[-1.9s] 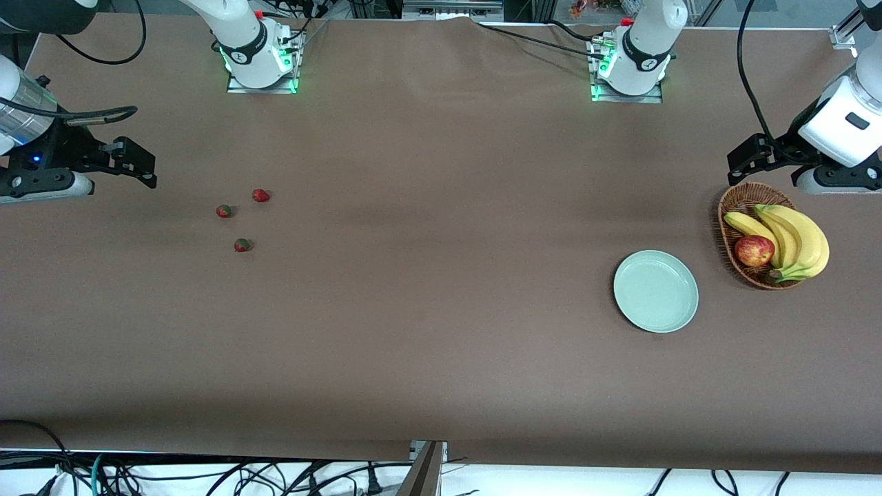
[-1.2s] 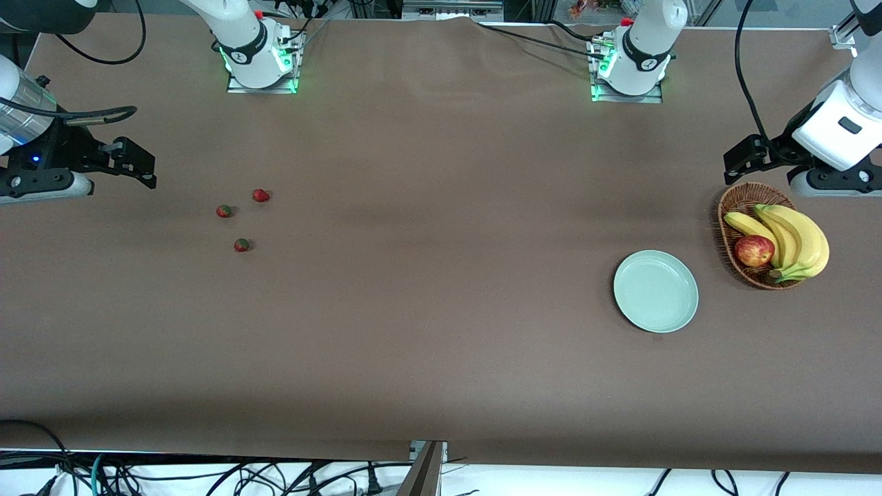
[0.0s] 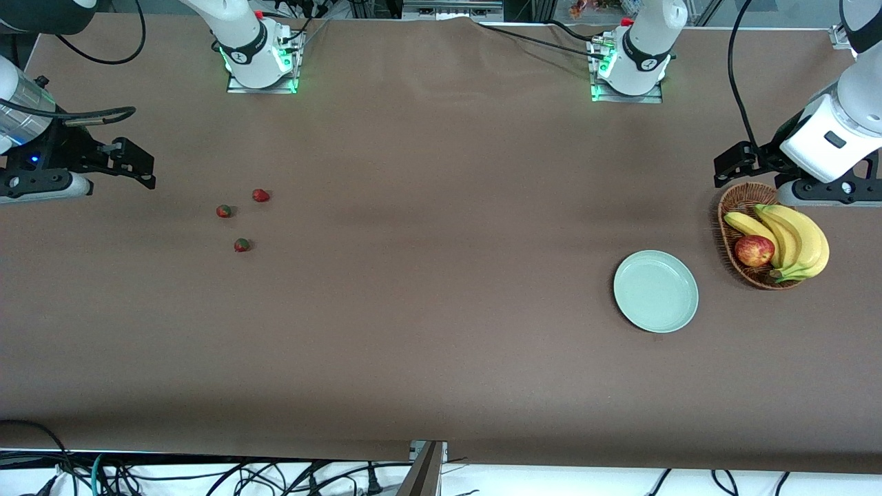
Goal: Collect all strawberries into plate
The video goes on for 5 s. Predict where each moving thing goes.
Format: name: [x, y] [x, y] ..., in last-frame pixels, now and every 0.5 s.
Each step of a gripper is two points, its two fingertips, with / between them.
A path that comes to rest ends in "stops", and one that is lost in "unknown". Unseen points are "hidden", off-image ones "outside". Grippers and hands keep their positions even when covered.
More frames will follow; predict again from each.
small dark red strawberry: [241, 245] [241, 245] [241, 245] hidden hidden hidden hidden hidden hidden hidden [338, 277]
robot's left gripper: [718, 182]/[773, 183] [722, 181]/[778, 182] [734, 178]/[792, 184] [740, 178]/[799, 184] [740, 178]/[798, 184] [735, 180]/[792, 186] [721, 182]/[777, 190] [719, 183]/[774, 191] [720, 182]/[776, 190] [727, 180]/[783, 188] [741, 182]/[798, 188]
robot's right gripper: [95, 191]/[151, 185] [113, 215]/[167, 210] [157, 251]/[205, 245] [200, 253]/[241, 247] [219, 258]/[255, 251] [218, 257]/[248, 250] [224, 250]/[250, 244] [225, 249]/[249, 244] [232, 248]/[244, 246] [228, 260]/[242, 257] [286, 276]/[301, 273]

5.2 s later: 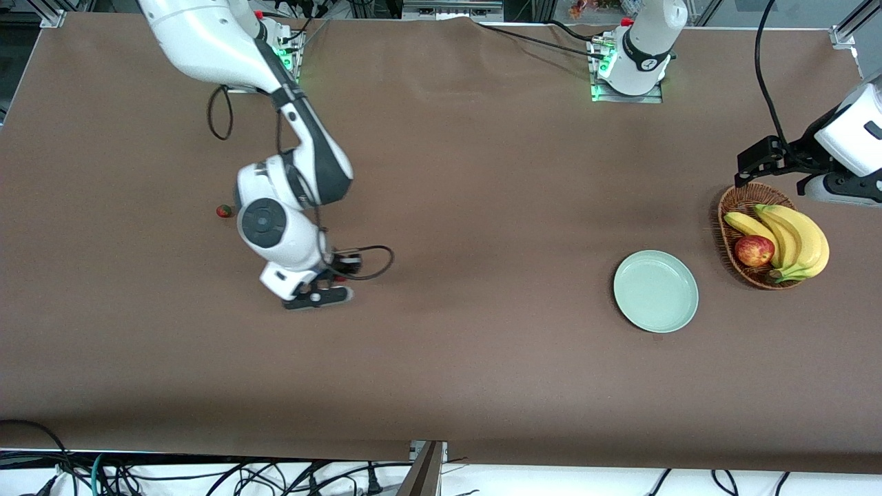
small dark red strawberry: [338, 277] [443, 277] [519, 250] [538, 238] [544, 232] [544, 231] [544, 231] hidden hidden hidden hidden
robot's left gripper: [738, 182]/[795, 188] [737, 182]/[793, 188] [737, 182]/[794, 188] [737, 182]/[794, 188] [739, 182]/[796, 188] [709, 188]/[761, 195] [629, 242]/[673, 246] [563, 245]/[602, 245] [529, 231]/[564, 230] [529, 227]/[552, 226] [544, 232]/[556, 232]
robot's right gripper: [330, 278]/[344, 276] [441, 285]/[454, 284] [519, 250]/[532, 248] [528, 245]/[549, 241] [504, 263]/[532, 260] [441, 282]/[473, 279] [349, 260]/[383, 255] [276, 232]/[305, 227] [242, 213]/[269, 209] [244, 205]/[269, 202] [246, 200]/[269, 198]

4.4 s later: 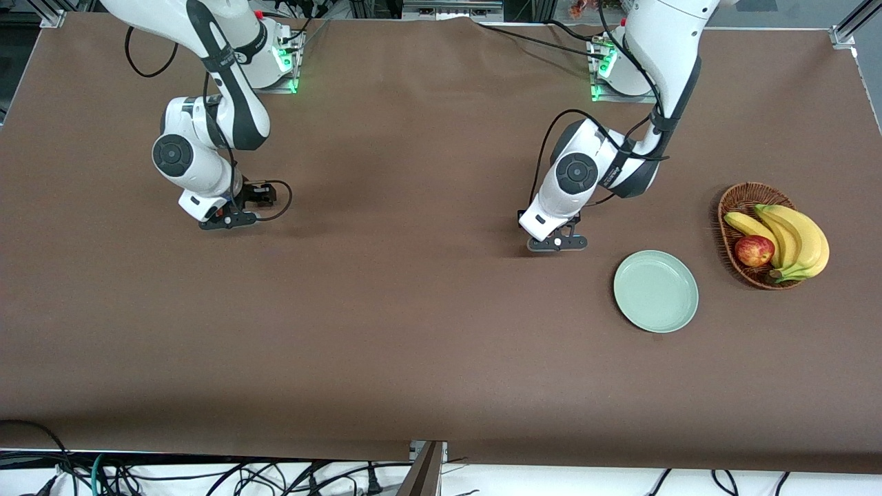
small red strawberry: hidden hidden [258, 198] [259, 201] hidden hidden hidden [478, 260] [517, 244] [532, 252] [532, 248]
robot's left gripper: [527, 227]/[554, 226] [539, 230]/[551, 230] [600, 249]/[614, 251] [643, 274]/[656, 279] [637, 280]/[661, 291] [639, 284]/[677, 301] [654, 280]/[696, 297] [645, 279]/[686, 296] [644, 279]/[684, 295] [643, 279]/[684, 295] [600, 273]/[640, 284]
robot's right gripper: [243, 206]/[269, 203] [246, 201]/[269, 198] [251, 199]/[266, 197] [254, 202]/[269, 200] [280, 230]/[295, 227] [327, 264]/[341, 261] [403, 272]/[417, 270] [478, 259]/[493, 259] [519, 242]/[533, 242] [510, 241]/[543, 240] [454, 258]/[491, 258]

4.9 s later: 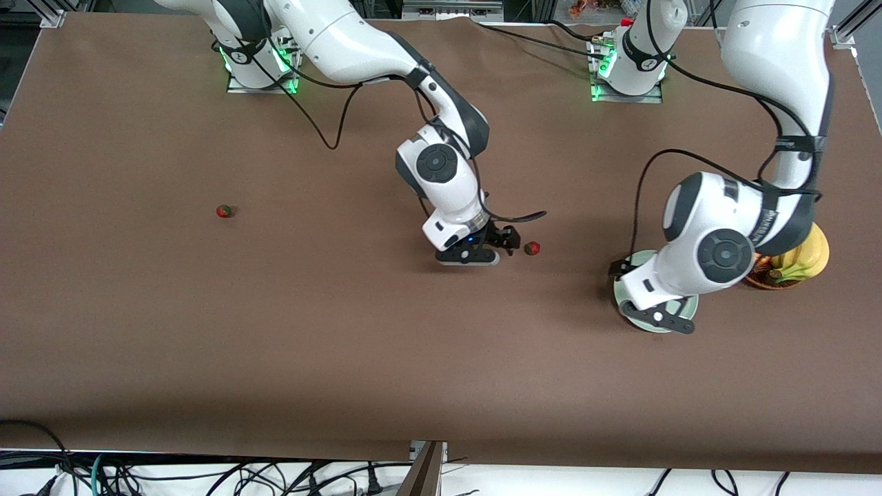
small red strawberry: [532, 248] [532, 248] [532, 248] hidden hidden hidden hidden hidden [637, 270] stops
small red strawberry with green top: [225, 211] [225, 211] [225, 211] hidden [225, 211] hidden [223, 213] [249, 223] hidden [473, 244] [507, 239]
robot's left gripper: [617, 276]/[658, 288] [562, 269]/[602, 274] [528, 261]/[564, 262] [512, 243]/[545, 243] [533, 250]/[547, 250] [610, 266]/[625, 269] [640, 279]/[654, 285] [631, 276]/[664, 291] [645, 279]/[684, 296] [655, 275]/[697, 292] [655, 275]/[696, 292]
robot's right gripper: [471, 253]/[507, 254] [394, 268]/[433, 266] [317, 268]/[358, 261] [235, 258]/[275, 249] [193, 235]/[230, 228] [202, 217]/[234, 213] [210, 213]/[232, 210] [235, 219]/[248, 217] [316, 246]/[329, 244] [446, 241]/[459, 242] [505, 232]/[523, 236]

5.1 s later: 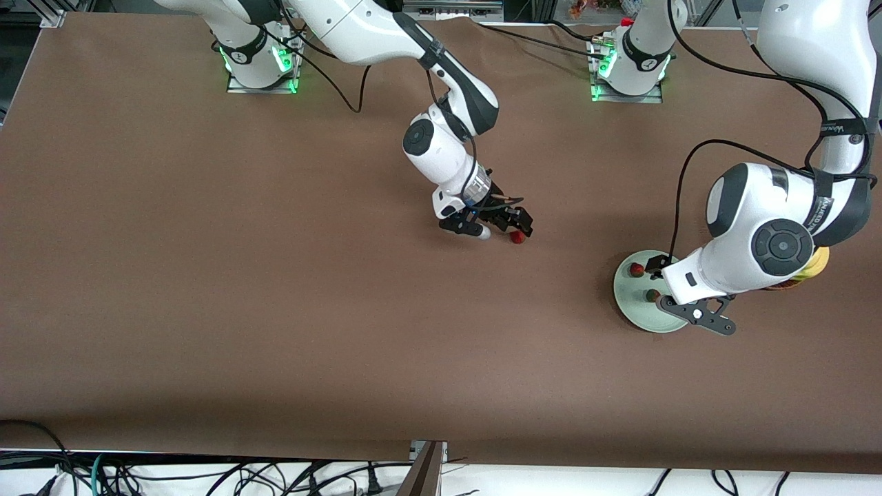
small red strawberry with green top: [517, 237] [524, 213] [521, 207] [521, 207] [521, 207] hidden hidden hidden hidden [627, 300] [630, 305]
robot's left gripper: [655, 275]/[696, 292] [642, 273]/[683, 288] [605, 262]/[646, 274] [552, 257]/[590, 264] [508, 222]/[544, 225] [506, 204]/[537, 208] [521, 206]/[535, 208] [616, 258]/[632, 262] [612, 282]/[630, 287] [649, 291]/[692, 298] [711, 259]/[764, 261]
robot's right gripper: [506, 230]/[529, 234] [488, 236]/[519, 243] [439, 245]/[475, 252] [340, 244]/[382, 247] [259, 214]/[307, 215] [185, 186]/[239, 184] [164, 187]/[217, 184] [141, 150]/[195, 146] stops

